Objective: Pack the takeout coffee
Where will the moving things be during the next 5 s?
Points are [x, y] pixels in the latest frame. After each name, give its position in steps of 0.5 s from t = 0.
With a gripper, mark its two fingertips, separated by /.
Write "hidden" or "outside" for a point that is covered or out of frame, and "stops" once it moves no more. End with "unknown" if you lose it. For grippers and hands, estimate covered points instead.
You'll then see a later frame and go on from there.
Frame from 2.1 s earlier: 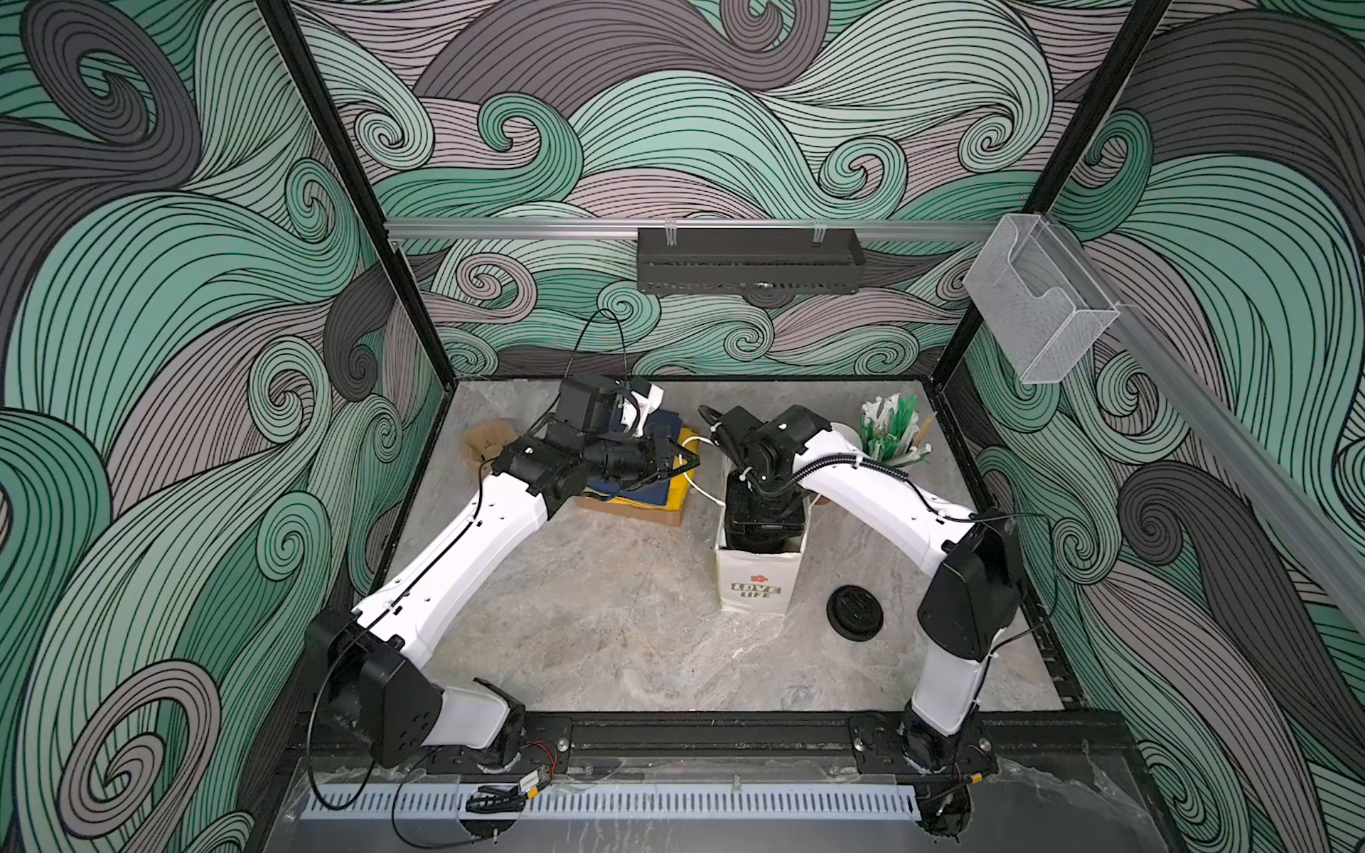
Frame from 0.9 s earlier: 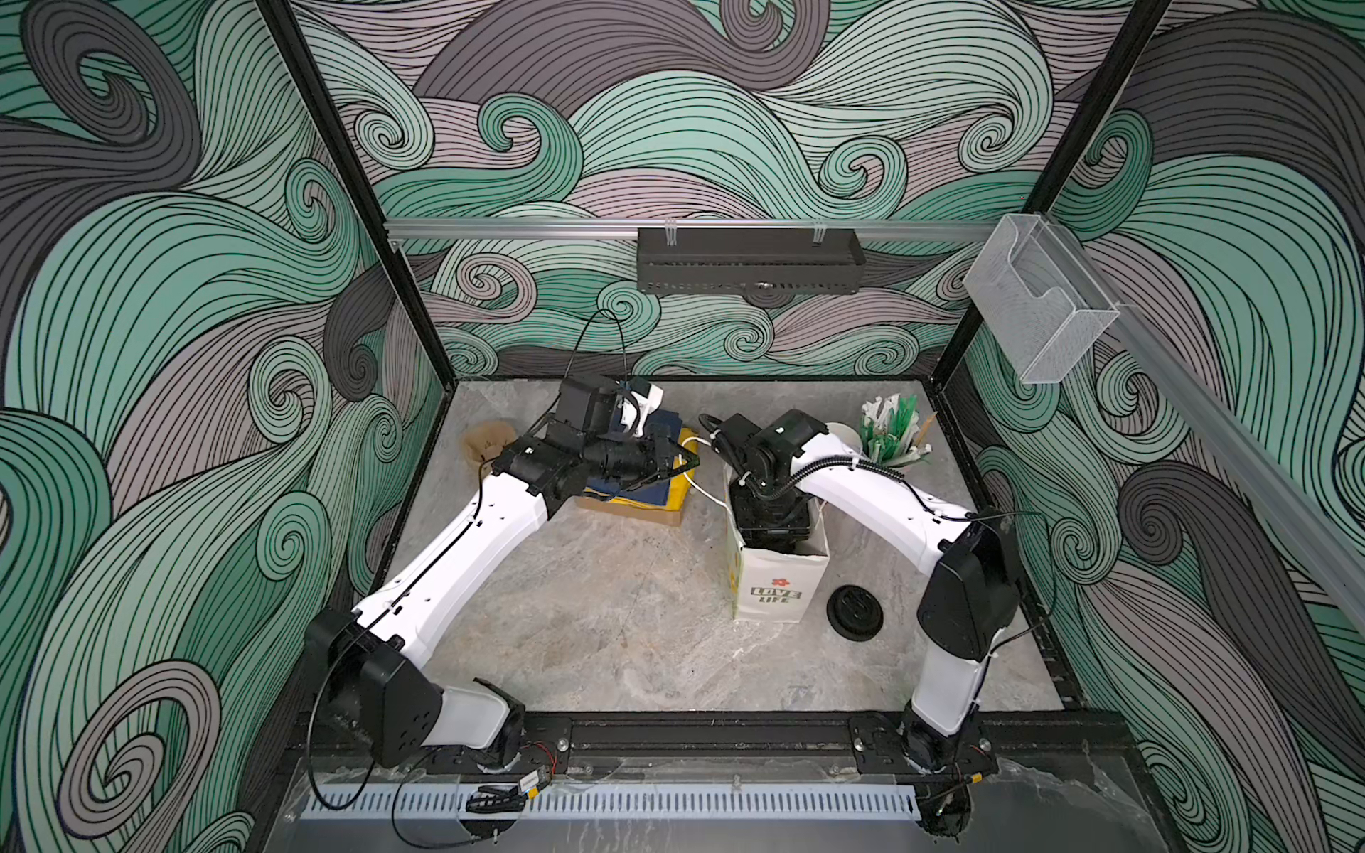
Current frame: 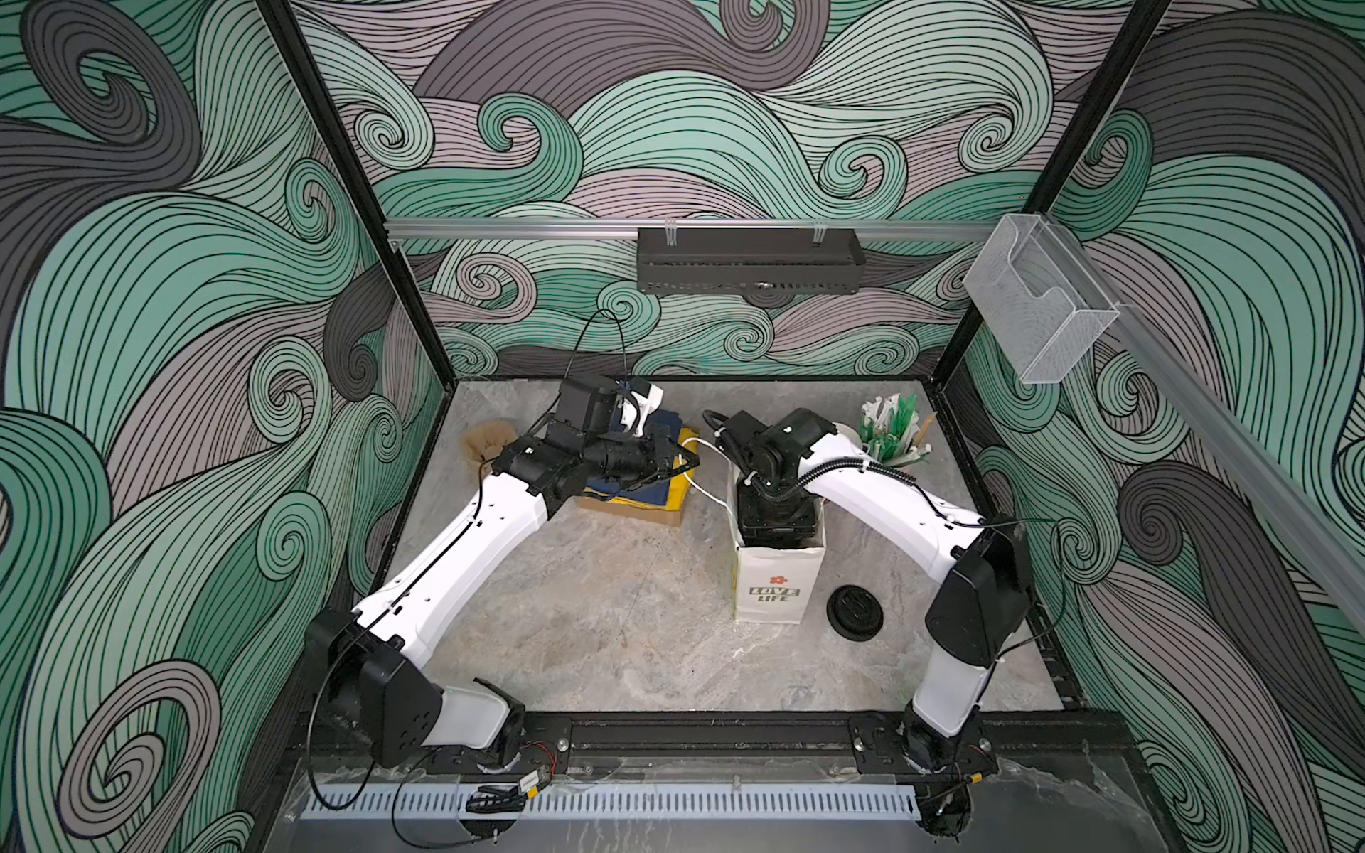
robot's right gripper: [755, 537]/[791, 536] [751, 537]/[786, 537] [751, 536]/[786, 537] [749, 536]/[783, 538] [748, 537]/[782, 539] [747, 537]/[781, 539] [747, 538]/[781, 540] [749, 538]/[783, 540] [759, 529]/[794, 532] [763, 499]/[800, 504] [767, 498]/[804, 503]

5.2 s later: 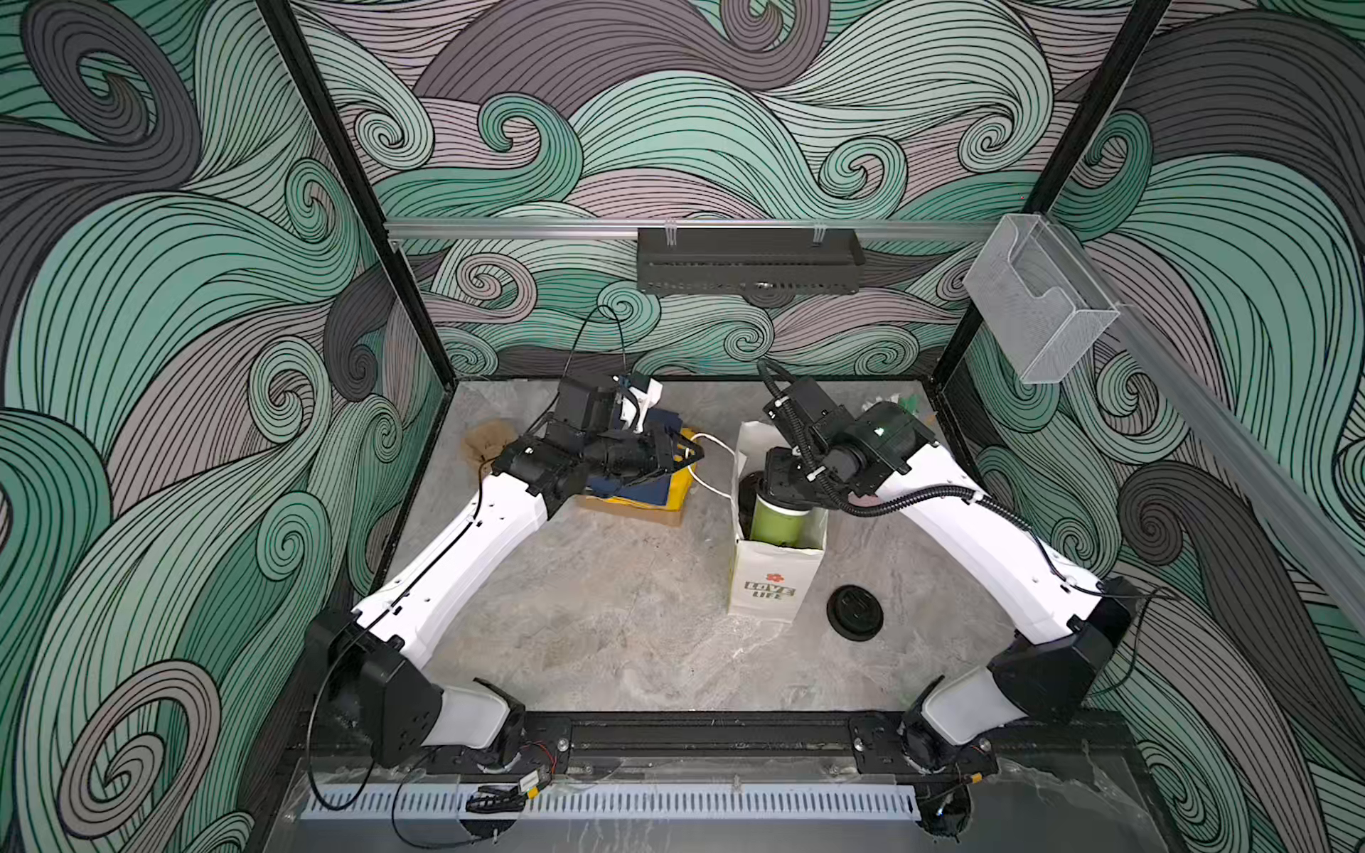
green coffee cup with black lid: [783, 514] [794, 497] [801, 485] [802, 479] [802, 480] [801, 482] [801, 487] [803, 497] [804, 501] [798, 485] [778, 490]
robot's left gripper: [691, 459]/[704, 453] [670, 429]/[711, 441] [754, 462]/[788, 506] [777, 460]/[809, 502] [789, 467]/[808, 498] [790, 471]/[805, 505] [797, 477]/[807, 515] [799, 485]/[807, 525] [798, 485]/[806, 529] [770, 464]/[785, 533] [644, 445]/[700, 462]
robot's right gripper: [768, 485]/[805, 491] [787, 458]/[825, 464] [802, 445]/[841, 451] [799, 445]/[838, 451] [801, 445]/[839, 452] [810, 463]/[866, 472] [805, 482]/[861, 492] [807, 484]/[857, 491] [808, 487]/[850, 493] [804, 472]/[844, 477] [772, 471]/[814, 473]

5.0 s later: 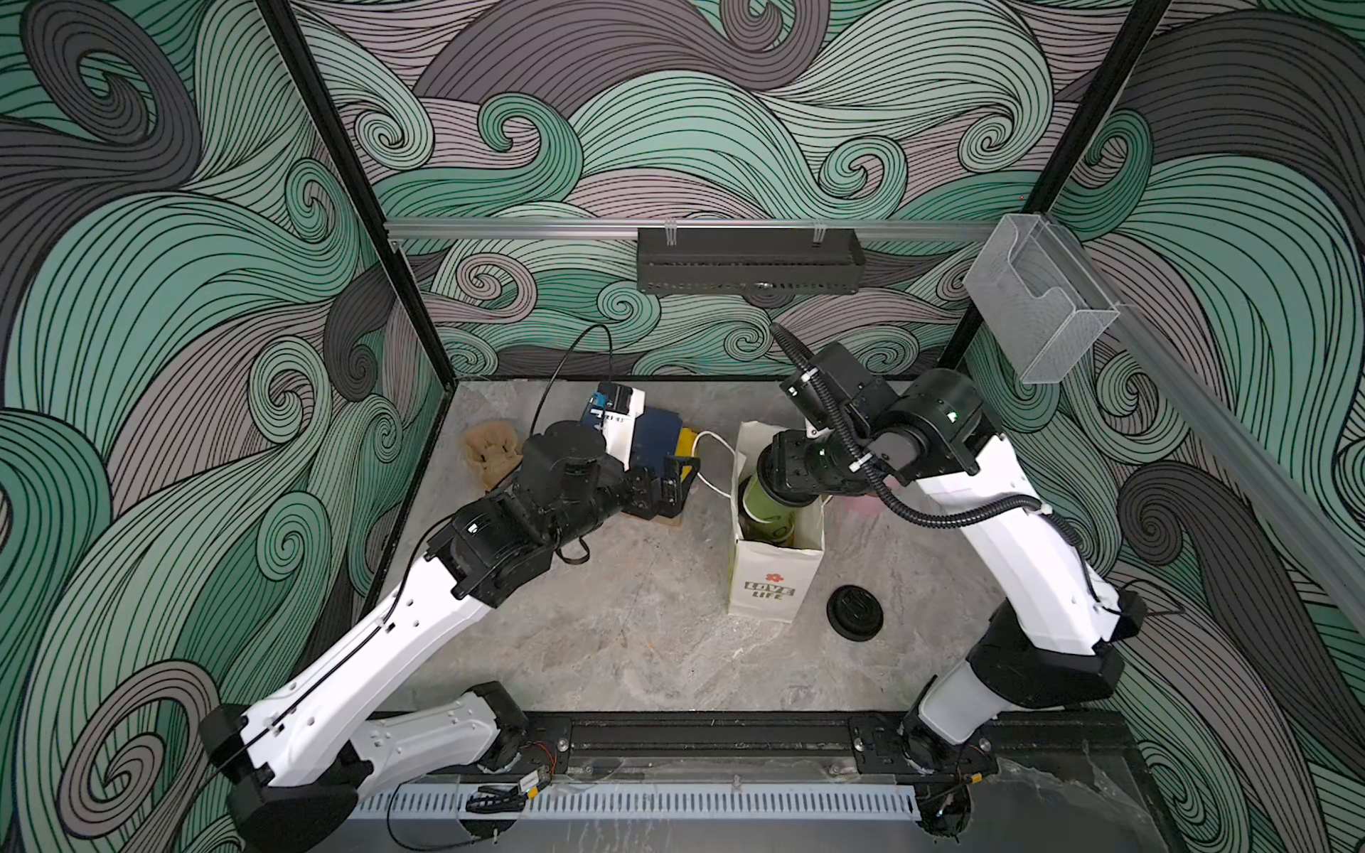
robot's left gripper: [640, 449]/[696, 460] [646, 467]/[691, 456] [659, 467]/[699, 455] [665, 464]/[700, 453] [679, 464]/[700, 457] [690, 462]/[694, 460] stops
robot's right gripper: [772, 473]/[814, 475] [770, 509]/[812, 511] [754, 522]/[793, 524] [752, 532]/[791, 535] [752, 530]/[790, 534] [752, 534]/[789, 539] stops

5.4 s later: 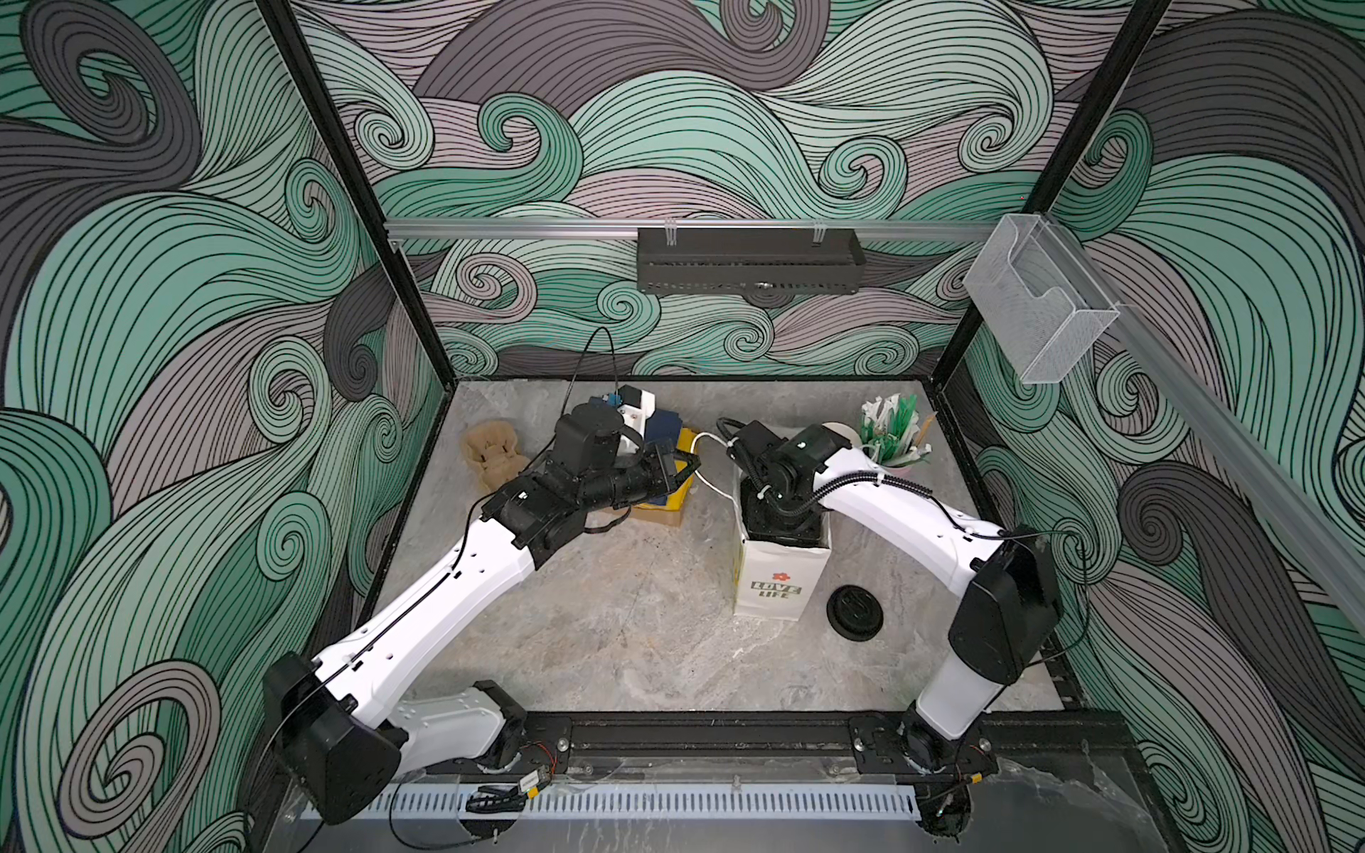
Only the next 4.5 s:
robot's right gripper: [757, 541]/[792, 545] [757, 539]/[791, 543] [757, 539]/[792, 543] [757, 539]/[791, 543] [756, 538]/[790, 541] [756, 538]/[790, 541] [752, 539]/[797, 542] [754, 535]/[804, 540] [758, 522]/[800, 527] [757, 471]/[800, 477]

